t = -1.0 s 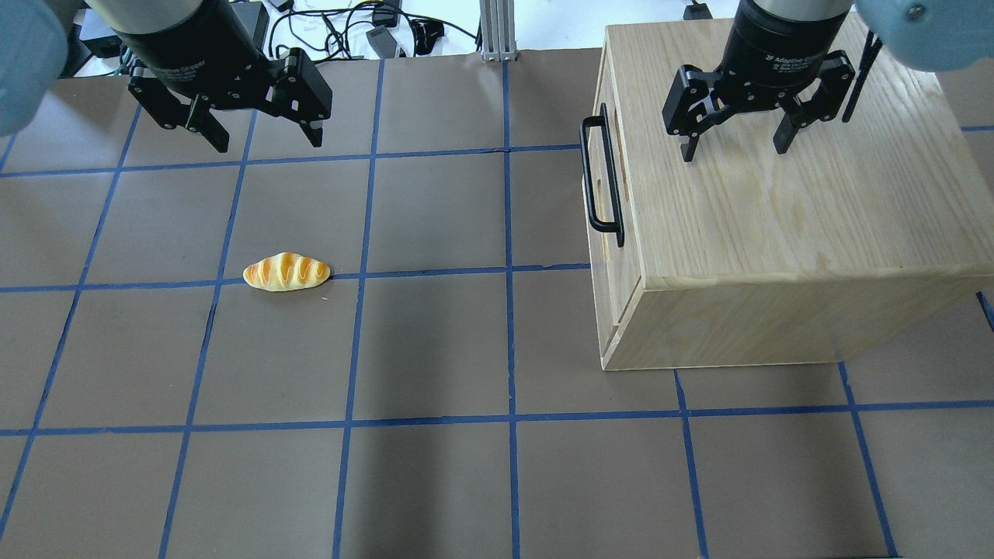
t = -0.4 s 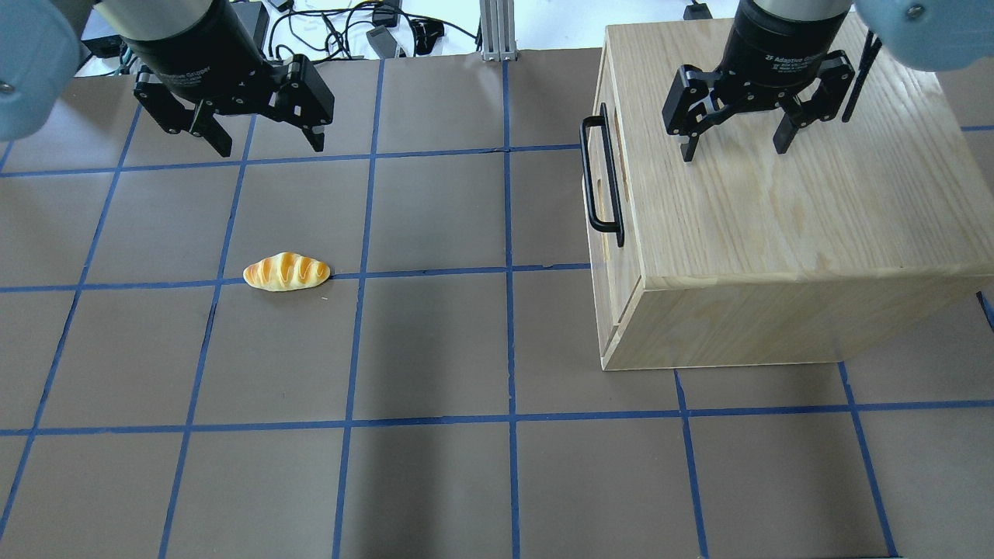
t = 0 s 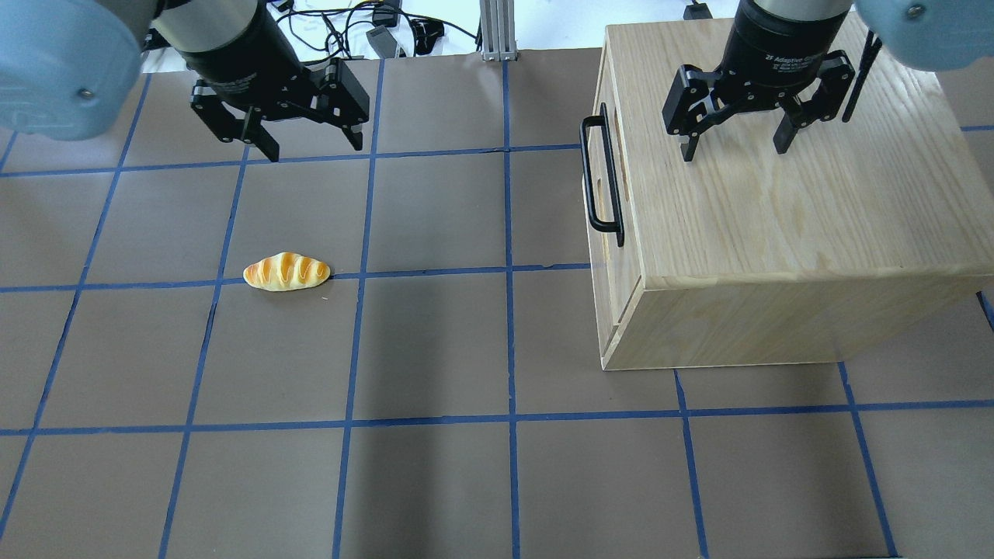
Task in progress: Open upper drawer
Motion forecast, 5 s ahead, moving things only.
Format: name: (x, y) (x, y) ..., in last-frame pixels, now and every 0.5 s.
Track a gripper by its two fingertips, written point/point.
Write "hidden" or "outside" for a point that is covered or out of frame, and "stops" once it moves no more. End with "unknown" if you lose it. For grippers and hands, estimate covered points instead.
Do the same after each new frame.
wooden drawer with black handle: (733, 180) (733, 180) (733, 180) (733, 180) (733, 180) (731, 180) (718, 180) (707, 182) (684, 182) (657, 183) (630, 184)
robot's left gripper: (281, 155)/(357, 145) (395, 163)/(461, 143) (491, 171)/(552, 143) (527, 188)/(588, 160) (535, 195)/(596, 165) (531, 202)/(591, 175) (517, 199)/(579, 176) (507, 198)/(569, 178) (486, 195)/(547, 176) (445, 191)/(506, 172) (424, 194)/(485, 175)

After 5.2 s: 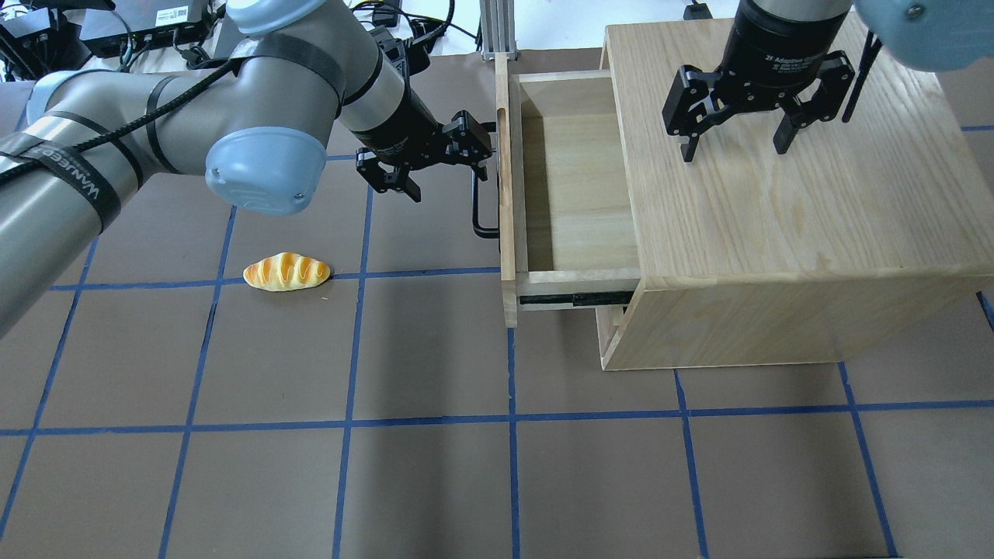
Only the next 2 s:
wooden drawer with black handle: (618, 185) (592, 185) (574, 186) (565, 186) (565, 186)
robot's left gripper: (421, 195)/(481, 176) (398, 197)/(457, 178) (377, 197)/(437, 178) (345, 192)/(410, 174) (260, 180)/(339, 179)

